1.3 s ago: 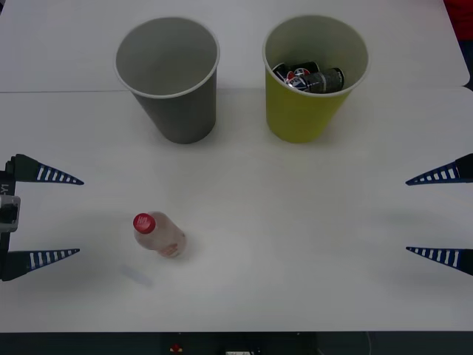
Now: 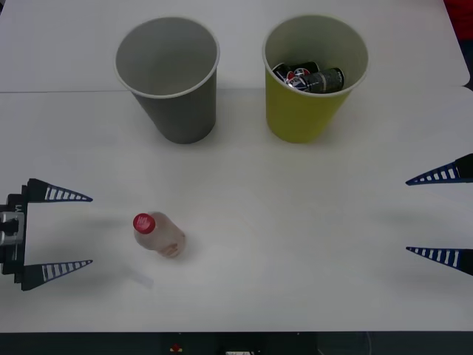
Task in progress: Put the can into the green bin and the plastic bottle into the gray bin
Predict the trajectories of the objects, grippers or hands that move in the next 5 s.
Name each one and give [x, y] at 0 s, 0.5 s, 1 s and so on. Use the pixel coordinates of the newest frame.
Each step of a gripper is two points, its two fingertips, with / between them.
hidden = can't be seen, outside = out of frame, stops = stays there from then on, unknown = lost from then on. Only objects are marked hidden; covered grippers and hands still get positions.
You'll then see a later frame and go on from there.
plastic bottle with red cap: [160, 234] [160, 234] [160, 234] [160, 234] [160, 234] [160, 233] [160, 232] [156, 230] [140, 221] [125, 199] [109, 168]
robot's left gripper: [90, 260]/[89, 204] [102, 257]/[102, 204] [126, 256]/[125, 206] [151, 256]/[150, 207] [167, 258]/[164, 209] [175, 256]/[173, 212] [177, 239]/[176, 229] [171, 238]/[171, 229] [152, 230]/[152, 221] [141, 211]/[139, 202] [127, 180]/[123, 172]

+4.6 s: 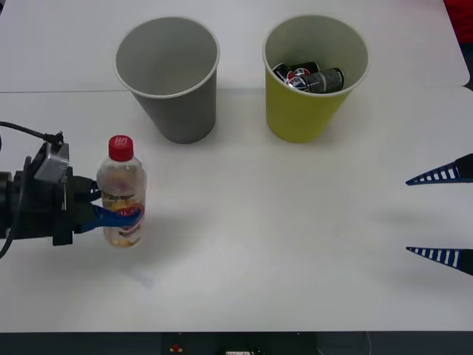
plastic bottle with red cap: [122, 195] [106, 161] [105, 110] [106, 58] [131, 23] [153, 19] [182, 57] [173, 96] [170, 102] stops
robot's left gripper: [139, 205]/[137, 197] [123, 173]/[118, 166] [90, 134]/[84, 128] [105, 69]/[98, 63] [146, 31]/[140, 27] [164, 25]/[157, 21] [183, 37]/[154, 18] [167, 51]/[142, 24] [126, 100]/[113, 57] [86, 167]/[83, 114] [71, 216]/[72, 158]

